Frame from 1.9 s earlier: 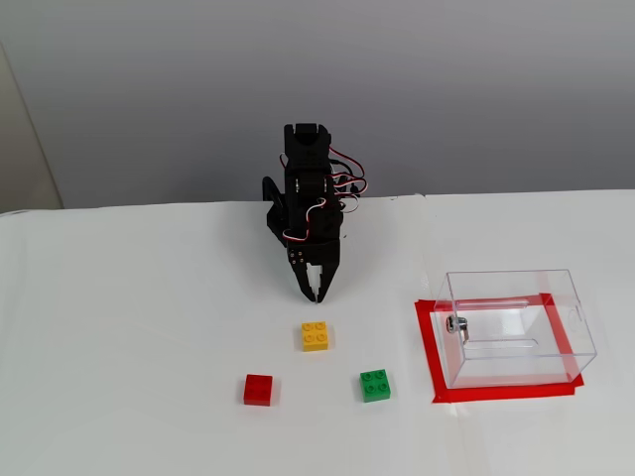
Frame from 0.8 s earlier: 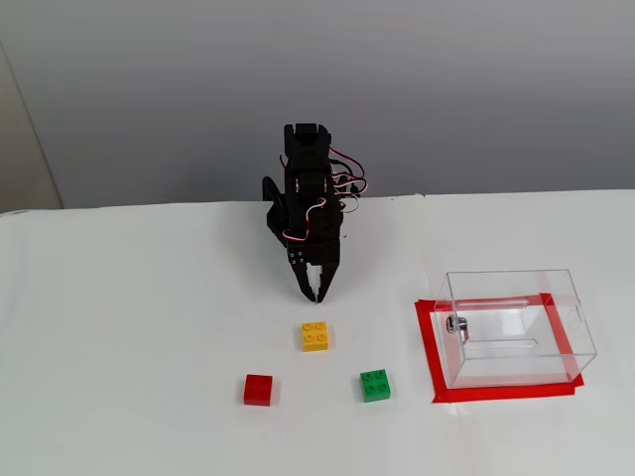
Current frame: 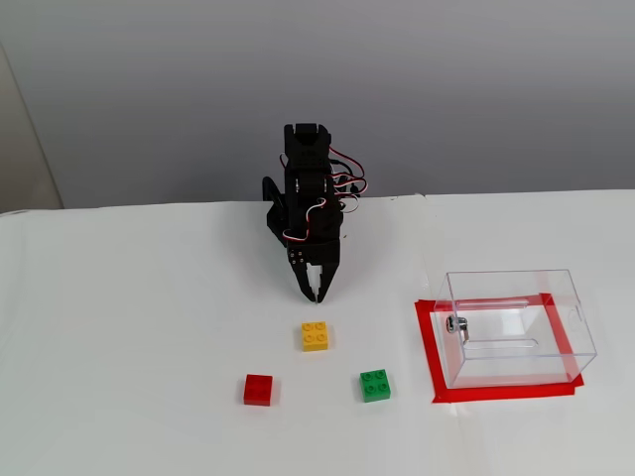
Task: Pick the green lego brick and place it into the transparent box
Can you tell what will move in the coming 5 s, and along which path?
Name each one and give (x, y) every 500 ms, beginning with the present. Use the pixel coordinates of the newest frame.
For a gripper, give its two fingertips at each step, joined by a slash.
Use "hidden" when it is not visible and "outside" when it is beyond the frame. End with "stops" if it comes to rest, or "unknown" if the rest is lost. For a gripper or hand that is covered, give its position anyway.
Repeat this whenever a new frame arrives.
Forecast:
black robot gripper: (314, 301)/(319, 302) (314, 301)/(319, 302) (315, 299)/(320, 300) (334, 307)/(341, 308) (349, 317)/(360, 316) (340, 336)/(374, 331) (330, 354)/(384, 346) (337, 366)/(396, 356) (347, 380)/(404, 368) (348, 392)/(406, 381) (347, 394)/(403, 383)

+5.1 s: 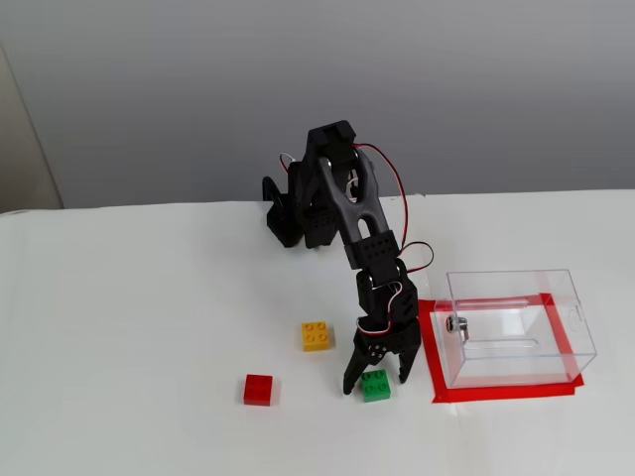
green lego brick: (375, 386) (387, 384) (383, 386) (382, 387) (387, 384) (406, 365) (432, 324) (482, 291) (517, 283) (531, 298) (528, 321)
black robot gripper: (346, 394)/(403, 383) (369, 393)/(404, 383) (367, 394)/(397, 385) (367, 395)/(396, 386) (371, 393)/(402, 383) (389, 376)/(422, 364) (415, 339)/(448, 322) (469, 308)/(495, 285) (506, 301)/(527, 275) (521, 315)/(540, 289) (516, 327)/(545, 292)

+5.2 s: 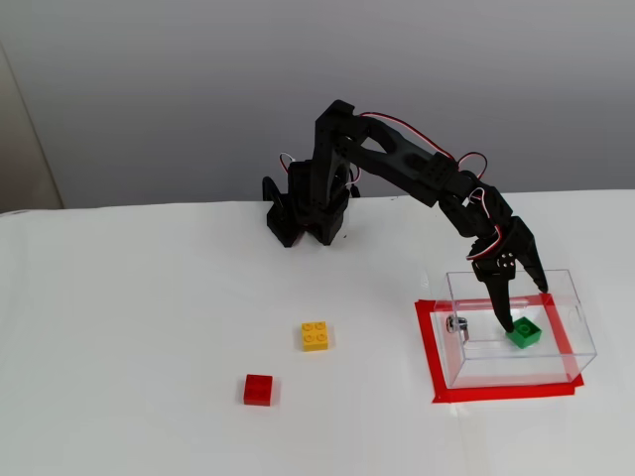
black robot gripper: (510, 331)/(545, 292) (521, 314)/(538, 297) (503, 304)/(509, 301) (442, 304)/(448, 303) (381, 304)/(388, 305) (341, 307)/(347, 308) (327, 310)/(333, 312) (324, 315)/(331, 316) (323, 320)/(330, 321) (320, 310)/(327, 311) (317, 300)/(323, 301)

